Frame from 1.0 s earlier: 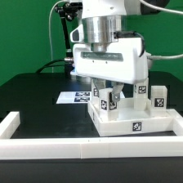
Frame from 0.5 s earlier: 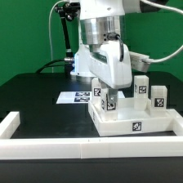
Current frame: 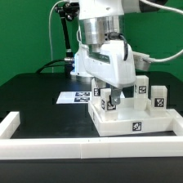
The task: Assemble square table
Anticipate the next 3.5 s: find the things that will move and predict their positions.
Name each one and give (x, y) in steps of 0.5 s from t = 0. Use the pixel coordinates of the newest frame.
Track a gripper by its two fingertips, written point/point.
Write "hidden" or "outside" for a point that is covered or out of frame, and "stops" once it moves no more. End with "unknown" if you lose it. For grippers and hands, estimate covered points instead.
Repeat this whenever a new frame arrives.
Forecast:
white table leg with tags: (109, 105) (109, 105) (109, 105) (109, 105) (107, 106) (106, 106) (100, 104) (96, 106)
white square tabletop with legs: (131, 114) (131, 114) (131, 114) (131, 114) (130, 115) (134, 116) (128, 117) (125, 119)
gripper: (103, 97)/(114, 103) (98, 99)/(123, 102) (93, 100)/(123, 100) (92, 101)/(122, 98) (99, 100)/(113, 99) (100, 100)/(114, 100) (95, 97)/(106, 99) (87, 96)/(105, 101)

